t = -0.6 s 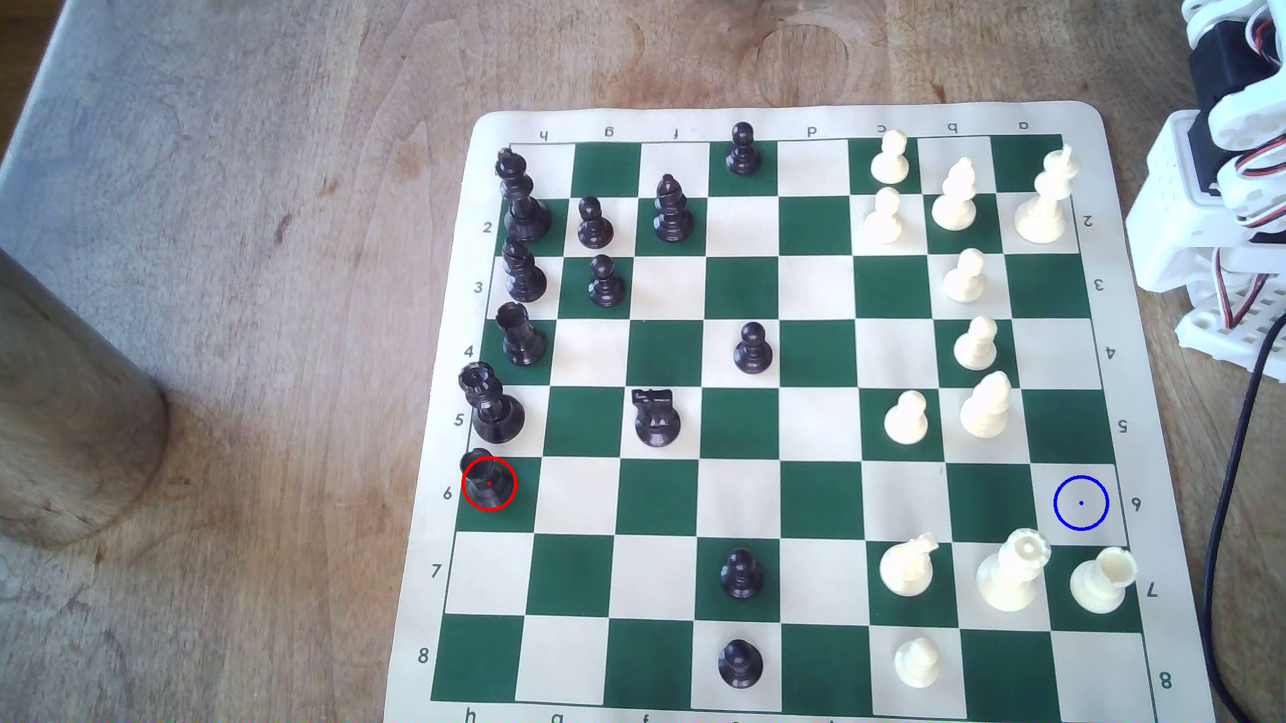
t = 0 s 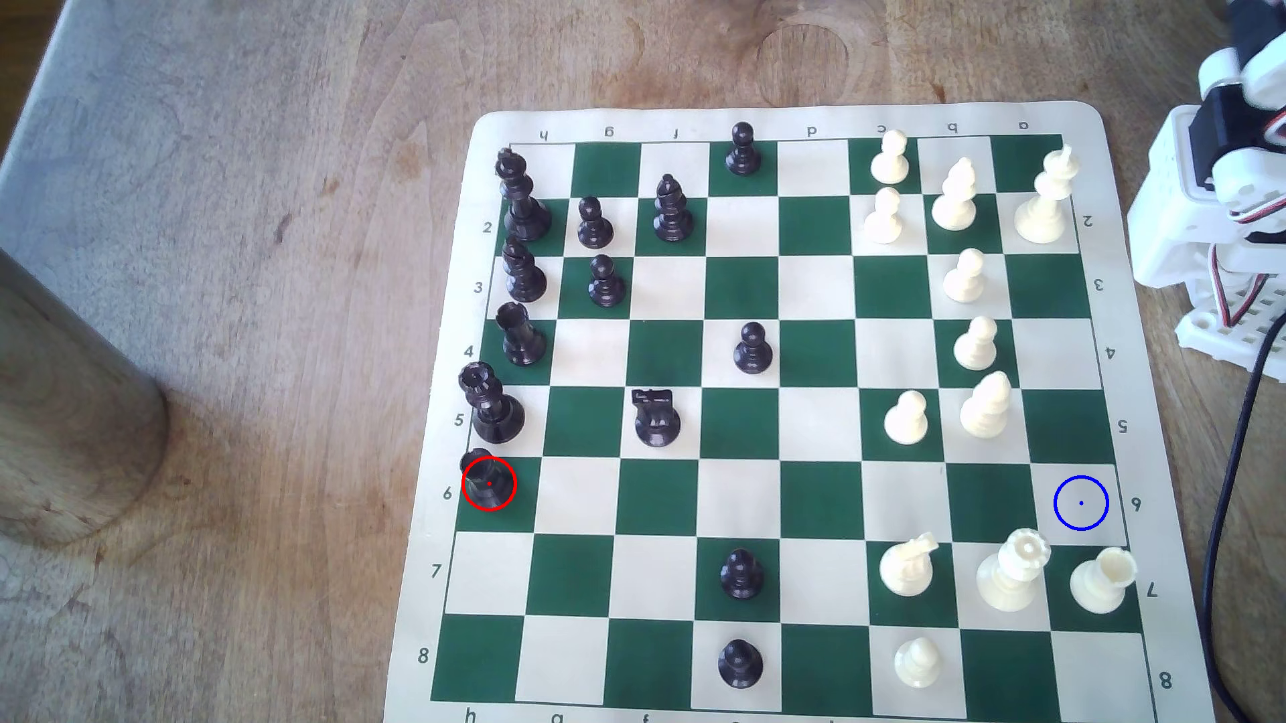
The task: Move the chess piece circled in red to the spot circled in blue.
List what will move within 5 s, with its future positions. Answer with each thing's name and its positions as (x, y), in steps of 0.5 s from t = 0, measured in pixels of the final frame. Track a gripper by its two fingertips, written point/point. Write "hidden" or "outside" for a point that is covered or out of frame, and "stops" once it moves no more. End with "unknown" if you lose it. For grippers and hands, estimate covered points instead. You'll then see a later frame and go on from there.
gripper: outside outside outside/(836, 25) (651, 162)/(663, 203) (545, 317)/(544, 352) (472, 402)/(464, 435) (457, 437)/(449, 472) (474, 447)/(467, 481) (484, 441)/(476, 475) (482, 459)/(475, 493) (491, 472)/(489, 484)

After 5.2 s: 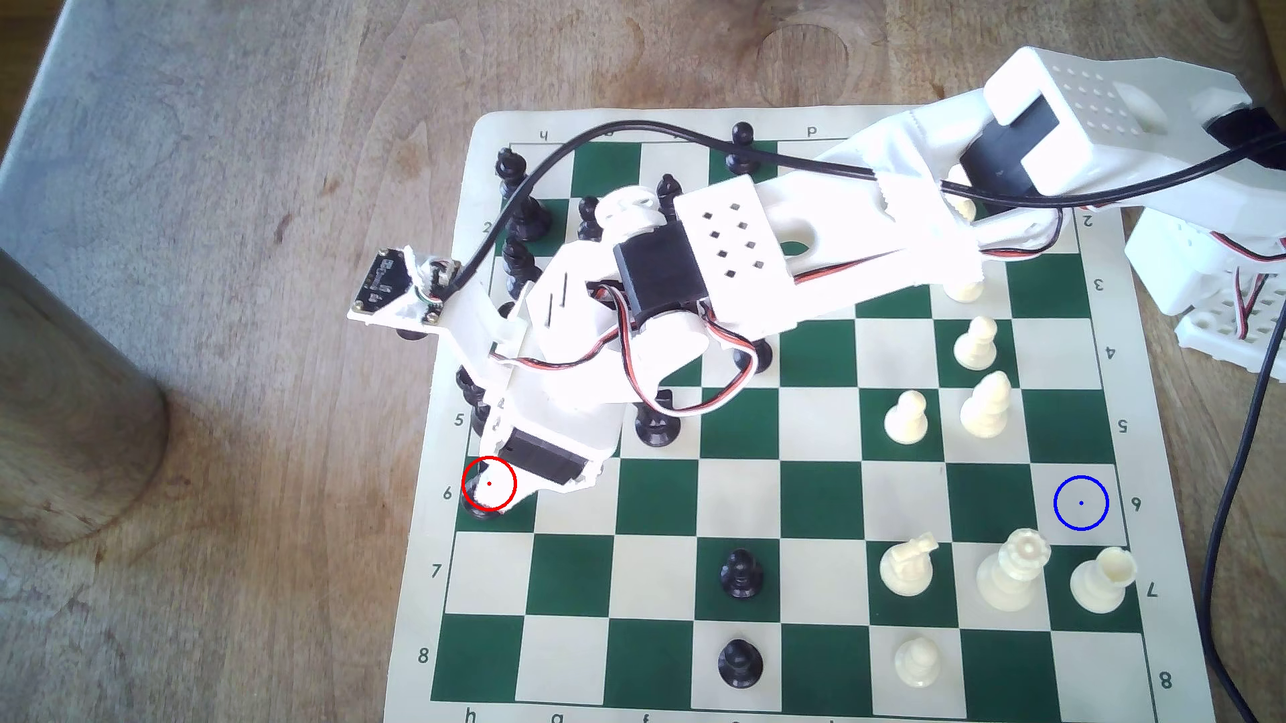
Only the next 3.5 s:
black chess piece: (484, 490) (528, 474) (735, 420) (862, 431) (989, 443) (1086, 459) (1074, 476) (1080, 488)
gripper: (494, 472)/(492, 484) (544, 442)/(544, 456) (741, 392)/(744, 405) (923, 376)/(930, 388) (1070, 421)/(1081, 432) (1077, 451)/(1089, 462) (1065, 467)/(1076, 477) (1079, 482)/(1091, 492)

